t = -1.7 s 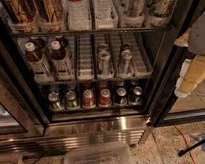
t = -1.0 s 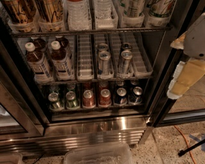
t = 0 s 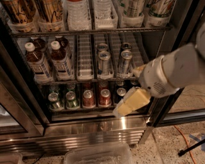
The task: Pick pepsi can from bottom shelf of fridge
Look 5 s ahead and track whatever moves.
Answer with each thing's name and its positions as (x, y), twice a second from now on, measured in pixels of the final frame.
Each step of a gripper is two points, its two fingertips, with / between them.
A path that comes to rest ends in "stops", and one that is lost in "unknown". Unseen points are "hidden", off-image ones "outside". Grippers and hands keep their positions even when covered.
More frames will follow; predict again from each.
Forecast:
robot gripper: (115, 115)/(133, 71) (100, 128)/(122, 86) (94, 129)/(119, 89) (92, 124)/(119, 84) (95, 120)/(126, 83) (101, 117)/(137, 85) (109, 116)/(147, 89) (110, 115)/(149, 90) (111, 111)/(150, 89) (113, 106)/(153, 89) (115, 106)/(154, 93)

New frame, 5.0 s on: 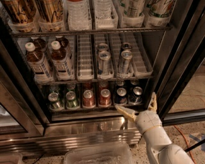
robot gripper: (115, 106)/(154, 93) (115, 107)/(152, 95) (116, 108)/(152, 96) (120, 108)/(154, 100) (122, 108)/(154, 102) (124, 108)/(152, 103) (125, 109)/(150, 105) (132, 106)/(144, 104) (130, 106)/(145, 104) (127, 107)/(148, 104) (129, 104)/(147, 102)

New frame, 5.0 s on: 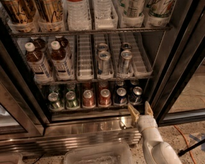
dark blue pepsi can: (136, 95) (136, 95) (136, 95) (136, 95) (136, 95) (137, 95) (138, 94) (139, 94) (141, 94) (143, 94) (144, 97)
robot gripper: (129, 104)/(147, 102) (129, 102)/(146, 99) (129, 99)/(146, 97) (128, 96)/(146, 94) (128, 93)/(146, 91) (129, 92)/(144, 90) (131, 91)/(144, 90) (131, 90)/(145, 90) (132, 90)/(147, 88) (134, 90)/(149, 86) (135, 95)/(151, 89)

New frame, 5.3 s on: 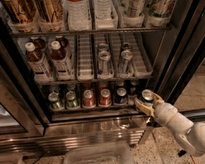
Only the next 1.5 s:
dark blue pepsi can: (145, 101) (142, 106) (141, 108) (134, 111)
dark blue pepsi can: (133, 87) (135, 92) (136, 94) (136, 94)
robot gripper: (135, 100)/(151, 93) (133, 105)/(148, 97) (133, 107)/(147, 99) (125, 112)/(139, 100)

